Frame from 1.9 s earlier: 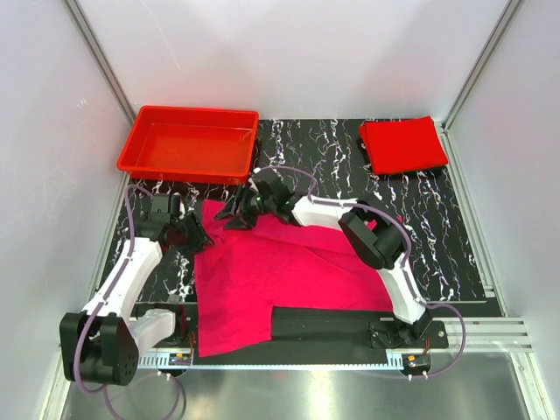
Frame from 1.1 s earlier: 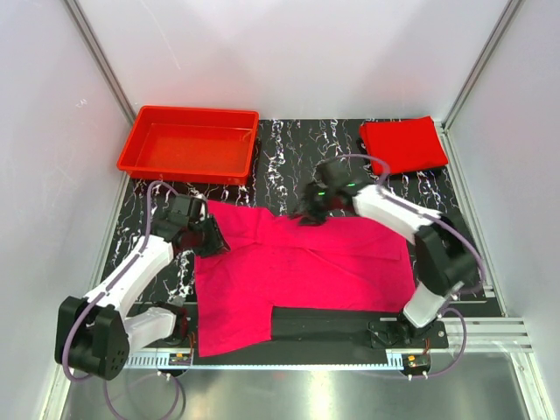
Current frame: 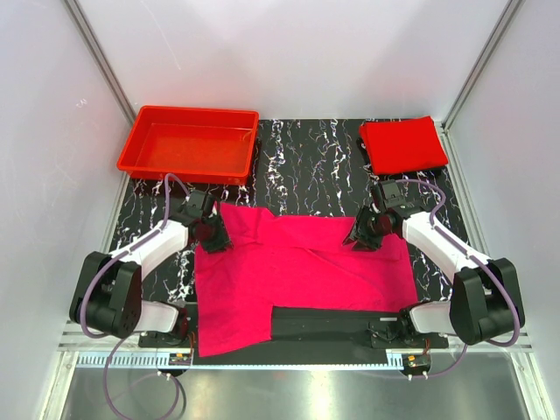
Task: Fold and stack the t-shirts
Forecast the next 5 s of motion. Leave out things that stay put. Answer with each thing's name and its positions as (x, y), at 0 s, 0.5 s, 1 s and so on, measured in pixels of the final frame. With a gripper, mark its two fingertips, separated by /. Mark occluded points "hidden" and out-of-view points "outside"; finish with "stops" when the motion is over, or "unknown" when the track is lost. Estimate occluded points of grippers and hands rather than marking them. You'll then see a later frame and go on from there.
robot's left gripper: (227, 249)/(233, 246) (231, 250)/(231, 250) (239, 261)/(239, 261) (248, 273)/(256, 269) (232, 218)/(241, 213) (223, 220)/(230, 216) (220, 222)/(227, 219) (218, 226)/(224, 223) (217, 227)/(222, 224) (213, 225)/(222, 219) (223, 230)/(236, 224)
robot's right gripper: (344, 243)/(353, 248) (345, 245)/(354, 249) (350, 245)/(359, 250) (355, 246)/(364, 251) (390, 220)/(405, 230) (398, 217)/(408, 224) (394, 223)/(403, 230) (396, 222)/(402, 226) (410, 220)/(410, 220) (410, 218)/(413, 220) (372, 207)/(392, 214)

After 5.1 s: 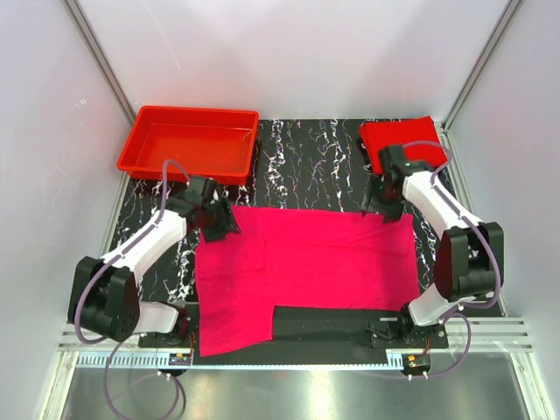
pink t-shirt: (294, 270) (292, 265) (289, 242) (289, 241) (289, 241) (289, 241) (289, 241) (289, 241) (289, 241) (289, 241) (291, 237)
robot's left gripper: (225, 238)/(239, 232) (224, 243)/(238, 236) (220, 231)/(234, 223) (221, 240)/(236, 235) (222, 284)/(236, 280) (214, 290)/(231, 287) (214, 308)/(231, 306) (214, 325)/(228, 325) (213, 327)/(226, 327) (223, 318)/(223, 318) (229, 288)/(229, 288)
robot's right gripper: (364, 216)/(383, 222) (352, 238)/(372, 243) (345, 212)/(367, 215) (400, 220)/(419, 235) (411, 250)/(419, 265) (406, 260)/(411, 270) (409, 265)/(409, 265) stops

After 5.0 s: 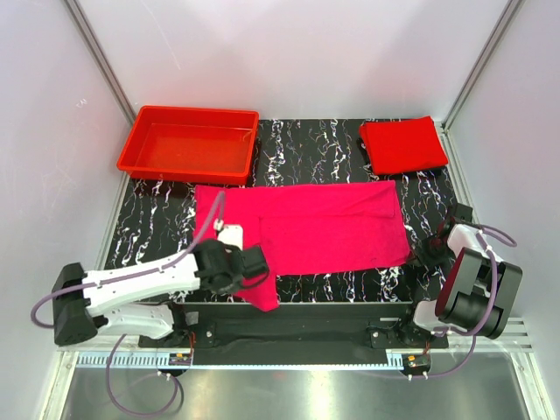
pink t-shirt: (291, 236) (296, 224) (297, 218) (297, 215) (297, 213) (297, 213) (297, 213) (297, 213) (297, 213) (297, 213) (298, 227)
robot's left gripper: (229, 284)/(229, 284) (213, 231)/(213, 231) (211, 195)/(211, 195) (210, 188)/(210, 188) (208, 184)/(208, 184) (209, 180)/(224, 180) (190, 228)/(212, 221) (195, 249)/(214, 232) (195, 261)/(213, 242) (203, 252)/(209, 246) (191, 255)/(194, 252)
robot's right gripper: (408, 261)/(408, 261) (415, 239)/(415, 239) (405, 228)/(405, 228) (406, 215)/(406, 215) (405, 210)/(405, 210) (395, 202)/(404, 208) (398, 209)/(415, 220) (399, 223)/(412, 237) (397, 223)/(409, 236) (402, 227)/(404, 230) (404, 256)/(404, 256)

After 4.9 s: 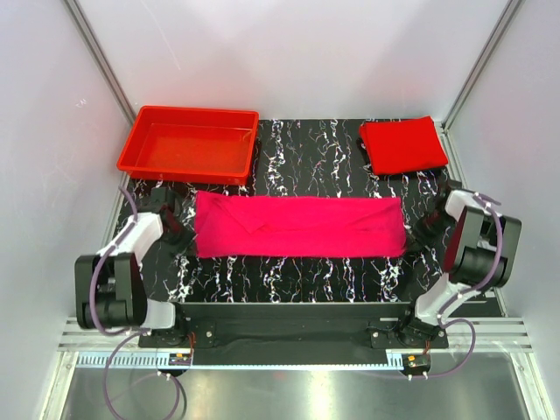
pink t-shirt: (298, 227) (297, 231) (297, 231) (297, 231) (297, 231) (297, 231) (297, 231) (297, 231) (297, 231) (297, 231) (312, 238)
robot's left gripper: (195, 253)/(195, 253) (187, 238)/(202, 225) (251, 227)/(262, 220) (243, 229)/(255, 223) (243, 232)/(256, 225) (244, 234)/(257, 226) (264, 205)/(274, 200) (244, 207)/(259, 201) (215, 241)/(233, 226) (218, 241)/(237, 227) (244, 233)/(266, 224)
robot's right gripper: (404, 251)/(404, 251) (389, 226)/(407, 238) (358, 218)/(376, 225) (356, 219)/(374, 226) (355, 221)/(373, 228) (355, 221)/(373, 228) (356, 221)/(373, 228) (355, 224)/(372, 231) (322, 222)/(343, 219) (318, 218)/(339, 212) (331, 235)/(353, 232)

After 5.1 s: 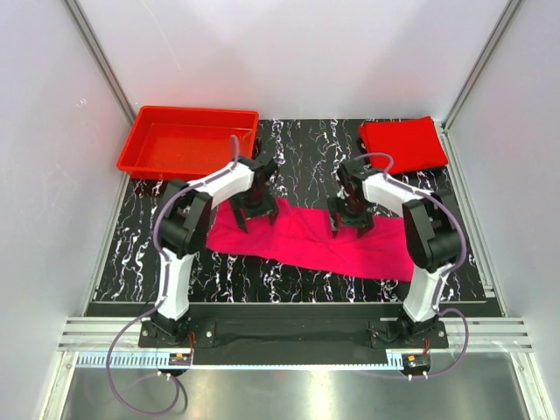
pink t-shirt: (314, 239) (340, 249) (326, 240) (312, 228) (312, 228) (314, 225) (318, 218) (324, 214) (327, 213) (324, 211) (318, 207)
robot's left gripper: (249, 232)/(271, 224) (295, 220)/(317, 214) (294, 186)/(305, 174) (290, 149)/(299, 133) (273, 111)/(285, 100) (232, 198)/(252, 191) (226, 216)/(247, 211) (242, 221)/(264, 220) (238, 227)/(260, 226) (229, 244)/(251, 242) (228, 248)/(251, 246)
robot's right gripper: (335, 238)/(358, 236) (339, 256)/(363, 260) (306, 247)/(325, 260) (299, 205)/(320, 215) (301, 177)/(323, 174) (283, 189)/(304, 183) (293, 155)/(314, 158) (300, 147)/(325, 151) (307, 161)/(313, 160) (286, 155)/(288, 155) (270, 158)/(272, 159)

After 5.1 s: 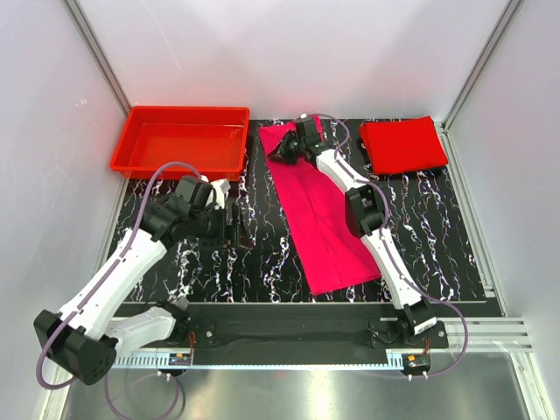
pink t-shirt: (318, 207) (318, 207) (318, 207) (311, 206) (301, 206) (301, 206) (301, 206) (301, 206) (301, 206) (300, 208) (300, 216)
robot's left gripper: (228, 248)/(251, 246) (235, 239)/(257, 238) (239, 243)/(260, 243) (234, 248)/(254, 249) (231, 264)/(252, 262) (255, 284)/(274, 277) (269, 293)/(285, 283) (265, 293)/(278, 284) (269, 290)/(274, 286) (270, 294)/(270, 294) (270, 269)/(270, 269)
robot's right gripper: (268, 157)/(271, 159) (297, 142)/(313, 150) (324, 226)/(352, 226) (305, 271)/(333, 269) (265, 260)/(294, 262) (335, 274)/(357, 282) (340, 274)/(354, 282) (334, 279)/(348, 288) (334, 282)/(343, 287) (334, 294)/(334, 294) (332, 280)/(332, 280)

